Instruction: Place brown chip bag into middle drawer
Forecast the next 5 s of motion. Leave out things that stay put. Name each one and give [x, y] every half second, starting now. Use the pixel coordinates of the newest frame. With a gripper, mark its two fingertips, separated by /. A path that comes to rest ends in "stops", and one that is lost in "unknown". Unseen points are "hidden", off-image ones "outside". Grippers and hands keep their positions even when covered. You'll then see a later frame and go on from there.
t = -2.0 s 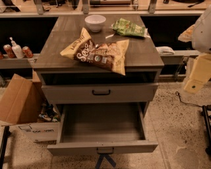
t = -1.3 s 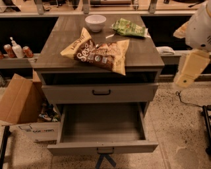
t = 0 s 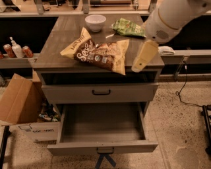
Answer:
brown chip bag: [97, 53] [97, 53] [97, 53] [97, 53] [97, 53] [97, 53] [98, 52] [94, 50] [90, 48] [87, 48] [83, 51]
robot gripper: [136, 70]/[138, 54] [116, 62]/[119, 47] [101, 59]/[103, 45] [95, 64]/[98, 48] [93, 68]/[96, 51] [93, 66]/[96, 52] [92, 61]/[95, 53] [92, 52]/[93, 48] [91, 46]/[92, 43] [90, 44]/[91, 41] [88, 48]/[89, 45]

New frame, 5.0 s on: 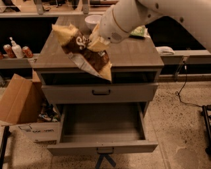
brown chip bag: [83, 51] [82, 66] [84, 81] [91, 96] [92, 100] [100, 110] [105, 117] [106, 120] [107, 122] [111, 125] [114, 127]
robot gripper: [88, 48]/[89, 45] [86, 61]/[87, 58] [87, 76]/[88, 73] [93, 92]/[94, 89] [95, 96]/[96, 93] [102, 107]/[103, 104] [106, 114]/[107, 112] [107, 117]/[108, 115] [108, 119]/[109, 117] [112, 122]/[112, 120] [114, 126]/[115, 121]

